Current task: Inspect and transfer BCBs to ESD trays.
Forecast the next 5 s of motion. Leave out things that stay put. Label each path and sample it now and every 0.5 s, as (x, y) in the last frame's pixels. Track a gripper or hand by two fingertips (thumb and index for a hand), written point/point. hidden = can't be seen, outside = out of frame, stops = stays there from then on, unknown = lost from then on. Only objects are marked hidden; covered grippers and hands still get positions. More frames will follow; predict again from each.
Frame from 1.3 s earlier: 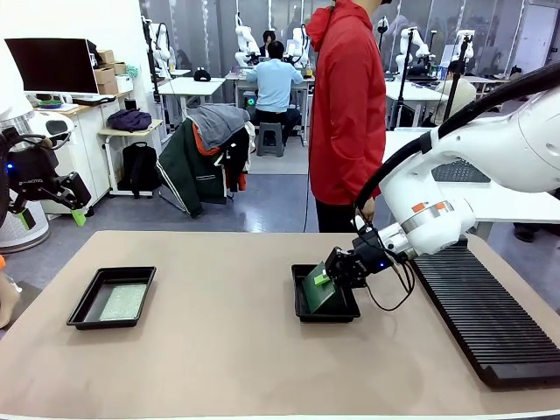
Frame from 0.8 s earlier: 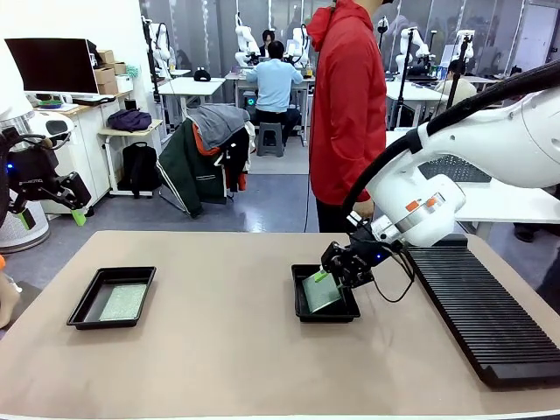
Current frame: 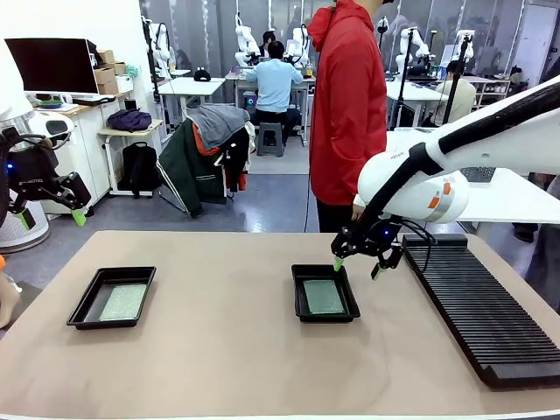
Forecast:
robot's left gripper: (79, 224)/(34, 226) (79, 224)/(34, 226) (79, 224)/(34, 226) (79, 224)/(34, 226) (79, 224)/(34, 226) (80, 224)/(35, 226) (131, 207)/(87, 212) (198, 202)/(154, 208) (248, 218)/(207, 221) (275, 235)/(235, 238) (294, 251)/(257, 253)
robot's right gripper: (373, 277)/(338, 268) (387, 271)/(350, 264) (387, 271)/(351, 264) (387, 271)/(351, 264) (387, 271)/(351, 264) (387, 270)/(351, 263) (400, 263)/(367, 247) (418, 267)/(391, 245) (427, 273)/(405, 249) stops

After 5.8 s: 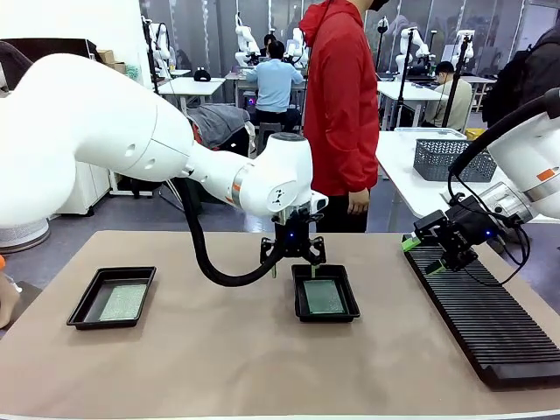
green circuit board: (323, 297) (323, 297) (323, 297) (323, 297) (323, 297) (324, 297) (323, 289) (312, 275) (283, 279) (231, 295) (192, 301)
black plastic tray: (325, 293) (325, 293) (325, 293) (325, 293) (325, 293) (325, 293) (326, 286) (312, 271) (281, 275) (226, 289) (186, 294)
robot's left gripper: (312, 274)/(276, 274) (310, 283)/(276, 283) (305, 289)/(281, 289) (300, 289)/(288, 289) (295, 289)/(295, 289) (297, 289)/(296, 289) (297, 277)/(296, 278) (287, 263)/(286, 264) (253, 269)/(252, 269) (200, 282)/(199, 282) (166, 288)/(165, 288)

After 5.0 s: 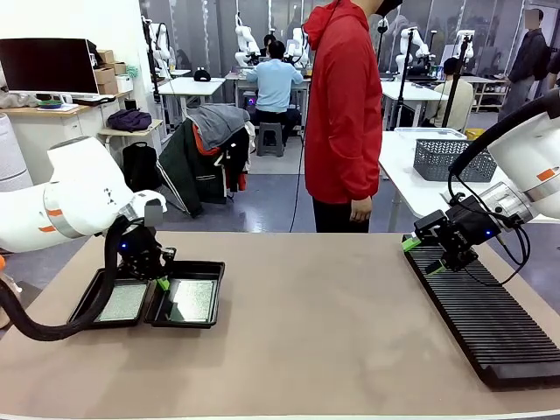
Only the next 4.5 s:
human hand: (369, 217)/(362, 221) (371, 218)/(364, 223) (373, 218)/(366, 223) (373, 219)/(366, 223) (373, 220)/(366, 224) (373, 219)/(366, 224) (375, 215)/(368, 220) (376, 209)/(369, 213) (374, 203)/(367, 208) (372, 198)/(366, 203)
robot's left gripper: (166, 288)/(165, 288) (166, 293)/(164, 293) (171, 293)/(170, 293) (172, 293)/(171, 293) (177, 291)/(165, 293) (176, 281)/(147, 284) (167, 266)/(126, 267) (162, 258)/(119, 259) stops

